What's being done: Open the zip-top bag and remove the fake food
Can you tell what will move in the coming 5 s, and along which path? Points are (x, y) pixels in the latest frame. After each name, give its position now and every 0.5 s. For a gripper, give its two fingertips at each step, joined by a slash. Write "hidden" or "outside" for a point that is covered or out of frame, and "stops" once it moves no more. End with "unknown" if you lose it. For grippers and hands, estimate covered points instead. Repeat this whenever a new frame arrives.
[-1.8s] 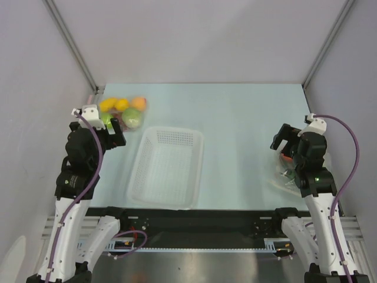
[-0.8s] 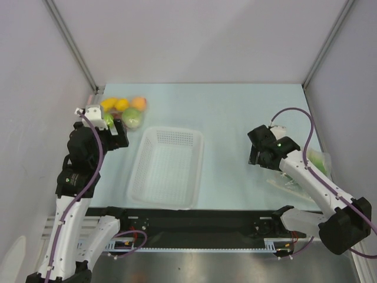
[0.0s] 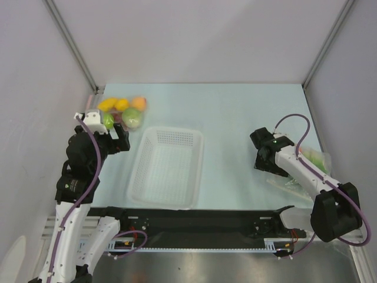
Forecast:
clear zip-top bag with white zipper: (300, 173) (290, 173) (273, 171) (257, 165) (257, 162) (259, 161) (257, 163) (251, 166) (238, 171) (237, 176) (241, 179)
green fake lettuce leaf: (310, 165) (299, 174) (279, 170) (261, 165) (257, 163) (260, 163) (259, 166) (252, 170) (234, 176) (227, 181) (230, 184)
red-orange fake peach: (294, 152) (291, 151) hidden hidden (268, 147) (271, 148) (270, 149) (266, 152) (258, 161) (255, 176) (258, 183)
fake green onion: (293, 176) (283, 173) (264, 166) (250, 156) (250, 152) (254, 152) (253, 154) (251, 157) (245, 164) (241, 169) (247, 172)
robot's left gripper: (103, 133)/(127, 132) (114, 135)/(136, 134) (143, 137)/(163, 142) (194, 144)/(211, 155) (218, 144)/(234, 157) (232, 152)/(242, 162) (240, 156)/(240, 156) (240, 160)/(240, 160) (229, 162)/(229, 162) (223, 166)/(223, 166) (224, 167)/(224, 167)
robot's right gripper: (265, 169)/(283, 174) (265, 173)/(265, 173) (244, 158)/(244, 158) (237, 141)/(237, 141) (242, 137)/(242, 137) (245, 135)/(245, 135) (246, 139)/(246, 139) (244, 137)/(256, 141) (245, 144)/(259, 136) (237, 158)/(246, 143) (227, 164)/(230, 154)

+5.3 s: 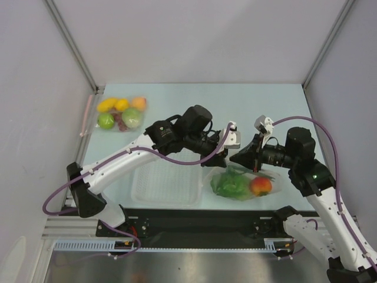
clear zip-top bag with white zipper: (243, 180) (247, 177) (249, 177) (247, 175) (238, 181) (236, 189) (238, 190) (237, 190) (234, 190) (233, 191) (234, 188)
green fake lettuce leaf: (233, 185) (235, 182) (235, 182) (232, 178) (221, 179) (219, 184) (220, 187) (219, 187) (217, 186) (216, 186) (219, 181)
red-orange fake peach: (260, 186) (261, 191) (261, 192) (259, 188) (244, 193) (236, 202) (239, 202) (238, 201) (234, 201) stops
fake green onion: (252, 173) (257, 175) (259, 175) (256, 171) (245, 176) (243, 187) stops
robot's left gripper: (227, 162)/(227, 167) (220, 152)/(221, 168) (218, 146)/(221, 162) (218, 162)/(218, 162) (219, 169)/(219, 169) (222, 171)/(222, 171) (220, 174)/(220, 174) (219, 175)/(219, 175) (215, 176)/(215, 176) (216, 173)/(216, 173) (212, 155)/(214, 172)
robot's right gripper: (230, 157)/(230, 157) (241, 149)/(241, 149) (242, 150)/(242, 150) (244, 150)/(244, 150) (244, 152)/(255, 138) (235, 165)/(242, 151) (232, 171)/(238, 158) (225, 174)/(231, 161) (223, 178)/(228, 166) (226, 175)/(229, 169) (229, 170)/(229, 170)

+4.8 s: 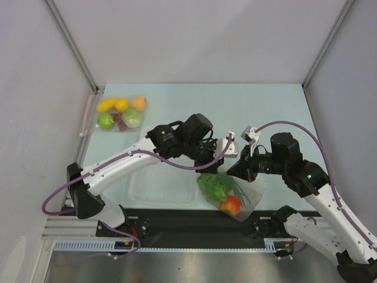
clear zip-top bag with white zipper: (232, 193) (236, 180) (238, 177) (237, 179) (236, 182) (238, 180) (232, 180) stops
green fake lettuce leaf: (216, 187) (223, 173) (224, 170) (223, 173) (222, 176) (224, 173) (219, 173) (218, 175) (218, 176) stops
red-orange fake peach: (230, 205) (237, 195) (239, 194) (237, 198) (234, 204) (238, 199) (226, 193) (226, 195) stops
fake green onion: (239, 192) (245, 185) (247, 184) (245, 186) (243, 190) (242, 186) (235, 182) stops
robot's left gripper: (217, 167)/(217, 173) (198, 142)/(204, 160) (202, 145)/(208, 160) (209, 148)/(211, 154) (211, 147)/(214, 158) (215, 152)/(215, 152) (212, 156)/(212, 156) (210, 159)/(210, 159) (210, 160)/(210, 160) stops
robot's right gripper: (227, 171)/(227, 171) (234, 164)/(234, 164) (233, 162)/(233, 162) (233, 164)/(233, 164) (232, 165)/(232, 165) (232, 166)/(232, 166) (230, 164)/(235, 158) (219, 150)/(224, 143) (208, 149)/(214, 141) (204, 150)/(210, 141) (204, 148)/(204, 147)

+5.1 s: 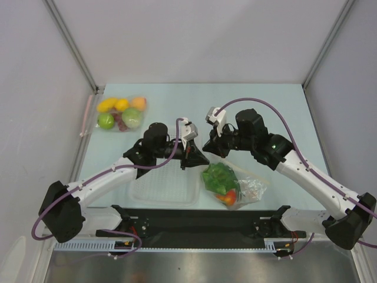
clear zip-top bag with white zipper: (232, 183) (230, 181) (231, 183) (232, 183) (232, 183) (231, 182) (228, 177) (226, 166) (224, 158) (222, 150) (226, 150)
green fake lettuce leaf: (219, 179) (219, 176) (220, 179) (221, 179) (222, 179) (221, 178) (218, 172) (217, 161) (218, 153) (218, 145) (218, 145)
red-orange fake peach: (227, 197) (227, 195) (229, 197) (230, 199) (230, 199) (230, 198) (227, 193) (223, 186) (222, 179) (221, 172) (222, 168)
fake green onion: (236, 184) (235, 183) (237, 185) (238, 185) (239, 185) (238, 183) (235, 179) (231, 172) (231, 164) (230, 156) (231, 154)
robot's left gripper: (209, 162)/(209, 162) (206, 156)/(209, 166) (211, 150)/(214, 160) (213, 158)/(213, 158) (215, 157)/(215, 157) (214, 155)/(214, 155) (210, 146)/(210, 146) (212, 133)/(212, 133) (216, 117)/(216, 117) (213, 117)/(213, 117) (217, 119)/(217, 119)
robot's right gripper: (204, 147)/(204, 147) (207, 146)/(207, 145) (207, 151)/(207, 151) (210, 149)/(210, 149) (212, 151)/(212, 150) (216, 153)/(216, 153) (222, 157)/(222, 157) (233, 160)/(233, 159) (239, 160)/(239, 160) (240, 167)/(241, 167) (231, 160)/(245, 154)

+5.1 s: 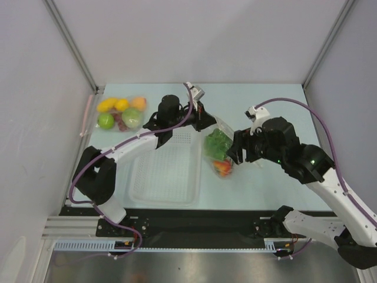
clear zip-top bag with white zipper: (227, 150) (229, 151) (229, 152) (230, 153) (230, 154) (229, 154) (228, 155) (229, 156) stops
green fake lettuce leaf: (218, 145) (219, 147) (220, 149) (221, 150) (221, 150) (222, 152) (224, 153) (225, 153) (226, 154) (226, 155) (226, 157)
red-orange fake peach: (222, 167) (223, 169) (224, 170) (224, 171) (224, 171) (225, 172) (227, 173) (228, 174) stops
fake green onion: (231, 154) (232, 154) (232, 155) (233, 156) (233, 156) (233, 156) (233, 157) (235, 157) stops
robot's left gripper: (218, 121)/(218, 121) (219, 126)/(219, 126) (220, 127)/(220, 127) (220, 129)/(220, 129) (218, 125)/(223, 133) (215, 125)/(225, 132) (219, 135)/(229, 139) (222, 138)/(222, 138) (206, 137)/(215, 142) (227, 137)/(237, 148) (226, 140)/(236, 150)
robot's right gripper: (228, 151)/(243, 145) (235, 131)/(250, 126) (230, 139)/(243, 134) (232, 135)/(242, 130) (234, 138)/(234, 138) (235, 137)/(235, 137) (232, 139)/(232, 139) (241, 138)/(241, 138) (241, 138)/(241, 138) (238, 139)/(238, 139) (239, 141)/(239, 141)

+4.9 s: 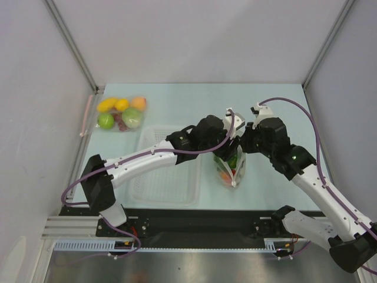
fake green onion: (237, 159) (237, 160) (237, 161) (237, 161) (237, 160) (238, 161) (238, 161) (238, 161) (237, 155) (235, 147) (227, 135)
robot's left gripper: (227, 142)/(237, 152) (226, 142)/(236, 151) (227, 144)/(237, 152) (228, 150)/(232, 153) (225, 149)/(228, 151) (231, 157)/(236, 163) (233, 161)/(241, 168) (237, 161)/(237, 161) (234, 150)/(234, 150) (227, 136)/(227, 136) (217, 122)/(217, 122)
robot's right gripper: (239, 140)/(239, 140) (239, 142)/(239, 142) (239, 143)/(239, 143) (239, 143)/(239, 143) (242, 142)/(242, 142) (242, 142)/(242, 142) (244, 143)/(244, 143) stops

